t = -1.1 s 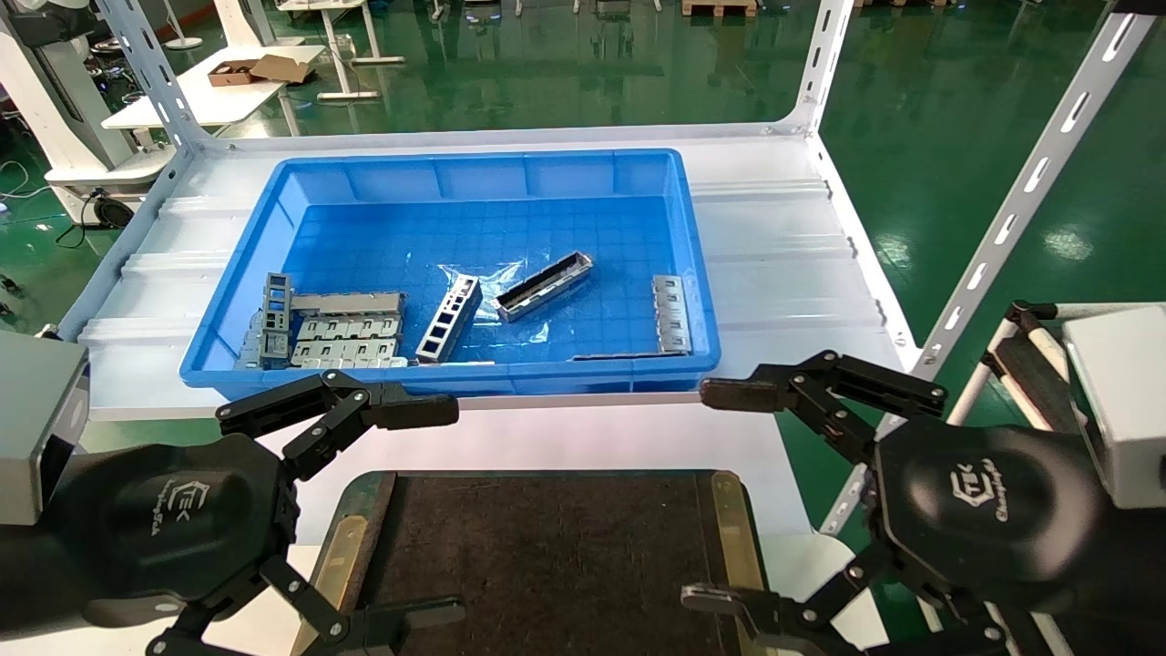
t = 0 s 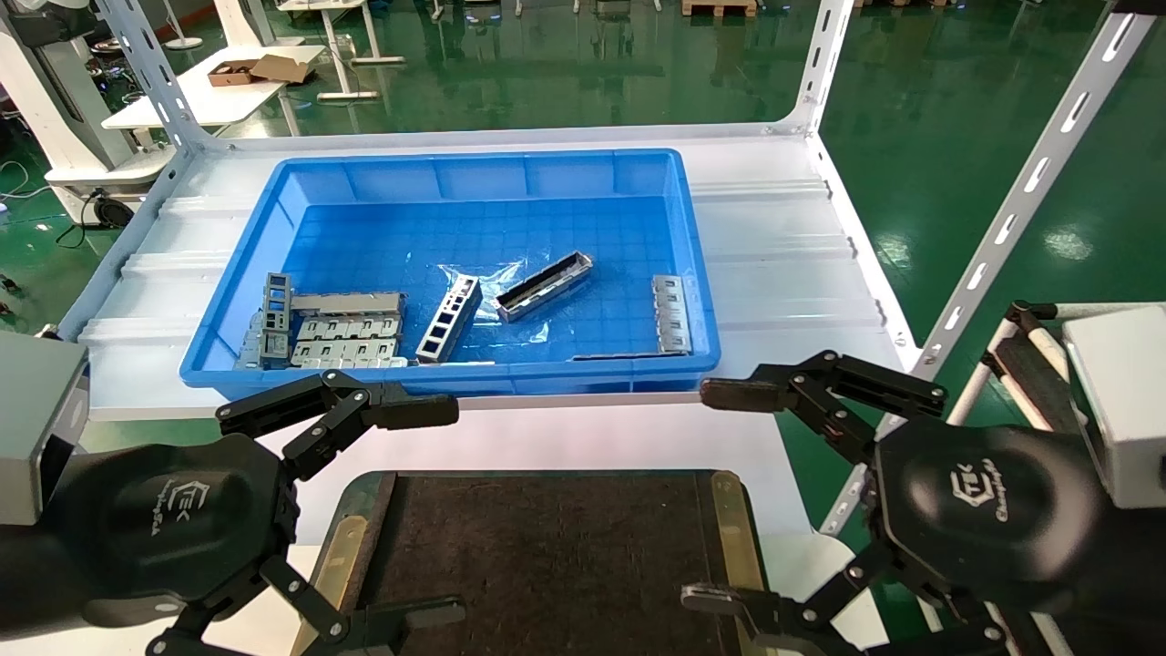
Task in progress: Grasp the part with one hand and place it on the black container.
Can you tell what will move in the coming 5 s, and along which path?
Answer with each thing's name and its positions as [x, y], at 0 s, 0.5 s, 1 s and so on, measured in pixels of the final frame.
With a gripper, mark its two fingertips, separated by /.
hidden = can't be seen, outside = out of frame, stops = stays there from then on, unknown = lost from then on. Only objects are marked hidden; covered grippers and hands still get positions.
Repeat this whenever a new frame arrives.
silver metal bracket: [545, 286] [545, 286] [545, 286] [545, 286] [545, 286] [545, 286] [545, 286] [545, 286] [545, 286] [535, 270] [523, 250]
robot's left gripper: [444, 582]/[442, 424] [443, 579]/[440, 422] [453, 518]/[440, 383] [518, 374]/[486, 280] [543, 281]/[503, 211] [562, 261]/[520, 205] [557, 283]/[517, 232] [550, 302]/[511, 255] [546, 305]/[515, 269] [532, 300]/[517, 283] [527, 266]/[516, 255]
robot's right gripper: [760, 579]/[762, 420] [760, 578]/[762, 420] [760, 578]/[762, 420] [760, 578]/[762, 420] [760, 578]/[762, 420] [760, 578]/[762, 420] [760, 578]/[762, 420] [756, 572]/[758, 423] [740, 545]/[743, 441] [729, 509]/[731, 468] [728, 492]/[728, 483]

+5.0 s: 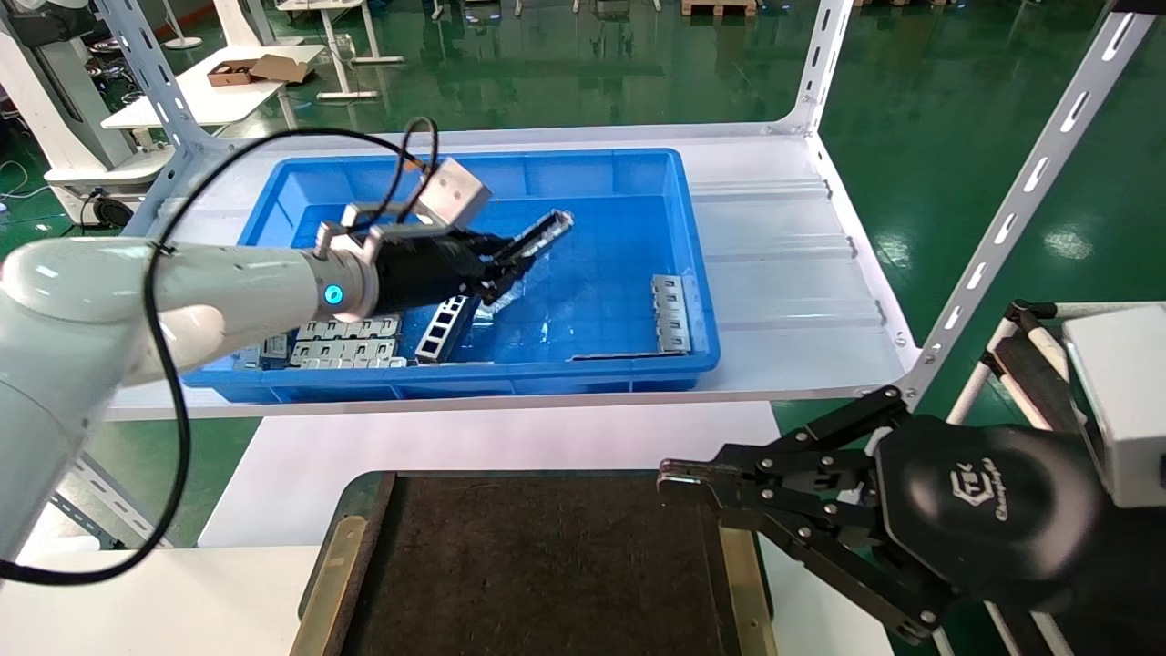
silver metal bracket: [523, 250] [577, 266] [606, 333] [603, 550] [576, 588] [558, 535] [557, 517] [572, 515] [572, 520] stops
robot's left gripper: [527, 266]/[516, 255] [557, 275]/[549, 259] [584, 362]/[580, 341] [572, 558]/[570, 534] [558, 598]/[549, 583] [553, 550]/[540, 545] [559, 527]/[546, 526] [570, 526]/[557, 527] [567, 531]/[554, 532] [572, 527]/[552, 529] [576, 509]/[535, 501]
robot's right gripper: [728, 492]/[728, 483] [728, 492]/[728, 484] [728, 492]/[728, 484] [728, 492]/[728, 484] [728, 492]/[728, 484] [728, 492]/[728, 484] [728, 492]/[728, 484] [728, 492]/[728, 484] [728, 492]/[728, 484] [729, 506]/[730, 471] [738, 541]/[742, 443]

